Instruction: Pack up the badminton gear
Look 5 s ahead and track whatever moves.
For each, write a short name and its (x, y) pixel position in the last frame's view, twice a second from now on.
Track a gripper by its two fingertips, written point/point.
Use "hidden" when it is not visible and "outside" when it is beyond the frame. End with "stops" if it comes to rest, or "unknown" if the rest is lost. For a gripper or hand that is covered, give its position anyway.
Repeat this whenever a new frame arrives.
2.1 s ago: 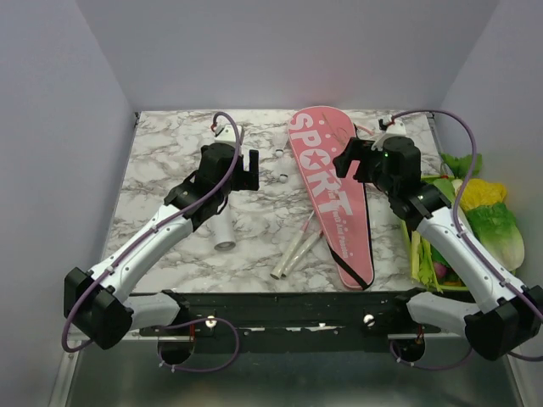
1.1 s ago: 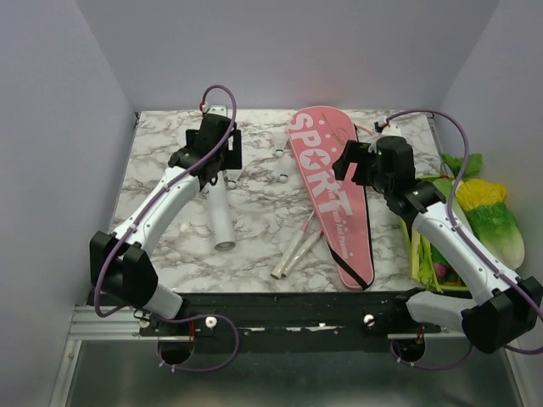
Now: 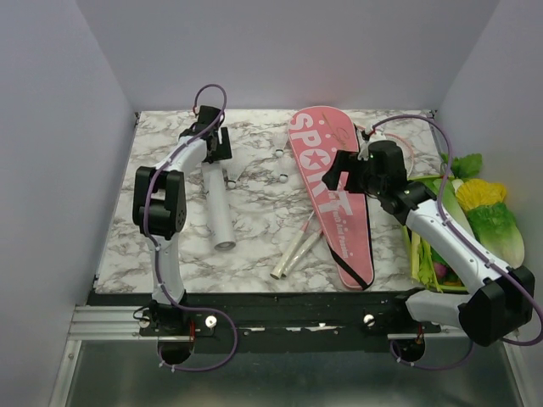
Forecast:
white shuttlecock tube: (218, 202) (216, 201) (214, 200) (219, 200) (243, 239) (247, 264) stops
robot's left gripper: (197, 161)/(221, 157) (200, 164)/(218, 162) (199, 159)/(217, 157) (220, 140)/(240, 145) (272, 203)/(285, 222) (284, 232)/(294, 253) (289, 235)/(298, 257) stops
robot's right gripper: (324, 177)/(349, 179) (322, 180)/(347, 181) (319, 182)/(343, 183) (324, 184)/(348, 183) (331, 207)/(348, 197) (326, 229)/(332, 217) (317, 230)/(318, 225) (308, 237)/(308, 233) (303, 238)/(303, 238) (304, 239)/(304, 239) (307, 237)/(307, 237)

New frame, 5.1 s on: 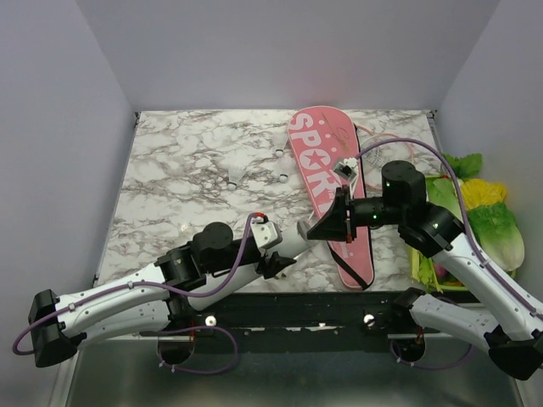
white shuttlecock tube: (249, 265) (250, 264) (248, 261) stops
clear plastic tube lid: (304, 231) (319, 199) (330, 181) (331, 186) (329, 185) (332, 181) stops
robot's left gripper: (288, 237)/(297, 260) (288, 236)/(297, 259) (281, 228)/(293, 250) (271, 223)/(286, 243) (270, 222)/(285, 241) (269, 222)/(284, 241) (270, 222)/(285, 241) (273, 222)/(288, 242) stops
robot's right gripper: (308, 233)/(308, 233) (315, 191)/(315, 191) (329, 174)/(329, 174) (329, 179)/(329, 179) (323, 176)/(336, 178) (293, 127)/(312, 126) (276, 150)/(292, 144) (272, 153)/(286, 147) (272, 158)/(286, 153) (274, 162)/(287, 157) (279, 168)/(283, 166)

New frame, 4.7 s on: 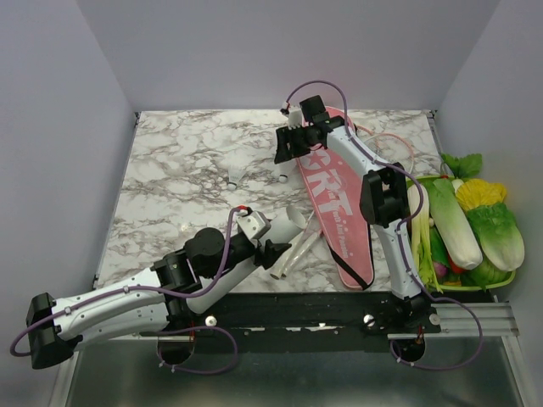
white shuttlecock tube: (246, 260) (243, 260) (243, 260) (245, 260) (249, 261) (250, 262) (248, 262) (247, 264) (244, 263) (238, 262) (229, 256)
white shuttlecock: (284, 171) (283, 178) (293, 177) (315, 187) (321, 203) (311, 216) (299, 221) hidden hidden hidden hidden
robot's left gripper: (277, 224)/(291, 243) (274, 224)/(288, 244) (272, 224)/(287, 244) (278, 224)/(292, 244) (283, 226)/(297, 245) (283, 226)/(297, 246) (280, 228)/(293, 248) (279, 232)/(291, 253) (275, 231)/(288, 251) (265, 224)/(279, 243) (249, 217)/(267, 232)
robot's right gripper: (275, 163)/(286, 159) (281, 171)/(281, 171) (289, 175)/(289, 175) (317, 176)/(317, 176) (329, 193)/(329, 193) (315, 209)/(315, 209) (302, 222)/(302, 222) (283, 238)/(283, 238) (289, 215)/(299, 207) (275, 155)/(294, 153) (263, 139)/(281, 141)

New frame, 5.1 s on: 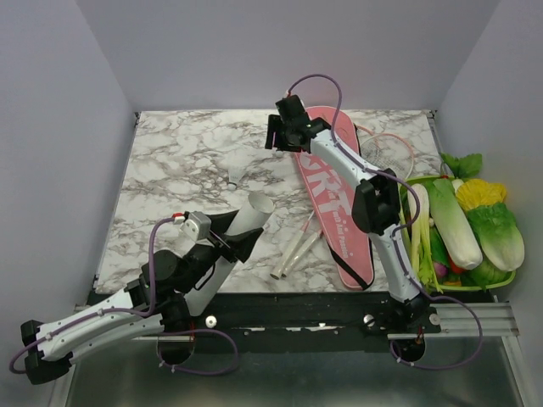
robot's left gripper: (244, 215)/(262, 229) (238, 212)/(258, 224) (237, 212)/(257, 224) (237, 212)/(257, 224) (234, 212)/(254, 223) (233, 212)/(253, 223) (228, 212)/(247, 223) (229, 212)/(248, 223) (232, 212)/(252, 223) (229, 212)/(249, 223) (227, 212)/(246, 223)
robot's right gripper: (266, 147)/(283, 149) (269, 149)/(286, 152) (274, 151)/(291, 155) (271, 149)/(288, 154) (270, 150)/(284, 155) (273, 152)/(279, 155) (273, 151)/(278, 154) (269, 150)/(280, 155) (269, 151)/(277, 155) (272, 155)/(272, 155) (272, 138)/(275, 140)

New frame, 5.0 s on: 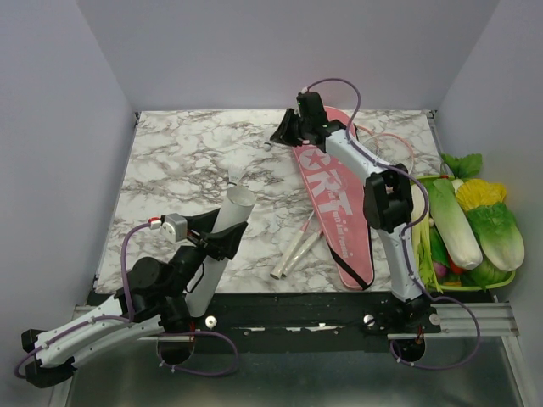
white shuttlecock: (271, 140) (271, 139) (271, 139) (271, 137) (265, 143) (256, 159) (256, 168) stops
robot's left gripper: (227, 212)/(246, 223) (229, 211)/(249, 222) (233, 211)/(253, 221) (235, 211)/(255, 221) (231, 211)/(251, 221) (220, 214)/(238, 224) (220, 219)/(235, 228) (221, 219)/(236, 229) (222, 218)/(239, 227) (229, 213)/(251, 220) (232, 211)/(255, 221)
robot's right gripper: (272, 139)/(275, 141) (269, 118)/(269, 118) (273, 111)/(273, 111) (277, 120)/(277, 120) (267, 131)/(267, 131) (260, 160)/(260, 160) (262, 188)/(262, 188) (266, 176)/(272, 179) (255, 171)/(262, 178) (251, 160)/(258, 168) (252, 166)/(258, 174)

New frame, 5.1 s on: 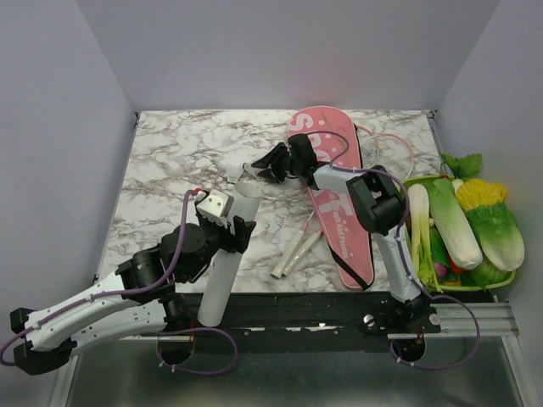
white shuttlecock tube: (229, 254) (234, 250) (239, 257) (243, 267) (242, 268) (240, 266) (240, 266) (240, 267) (237, 265) (234, 262) (226, 256)
white shuttlecock: (254, 170) (249, 162) (269, 163) (296, 168) (313, 197) (316, 223) (314, 228) hidden hidden hidden hidden
robot's left gripper: (233, 211)/(255, 222) (243, 209)/(263, 224) (260, 217)/(276, 236) (273, 239)/(283, 261) (269, 241)/(279, 264) (268, 240)/(278, 263) (268, 240)/(278, 263) (268, 241)/(278, 263) (268, 243)/(277, 266) (262, 239)/(273, 261) (235, 219)/(253, 236)
robot's right gripper: (252, 166)/(258, 175) (250, 158)/(250, 158) (267, 163)/(267, 163) (300, 167)/(300, 167) (322, 202)/(322, 202) (328, 225)/(328, 225) (317, 231)/(317, 231) (293, 247)/(293, 247) (276, 253)/(276, 252) (286, 230)/(293, 221) (282, 166)/(298, 162)

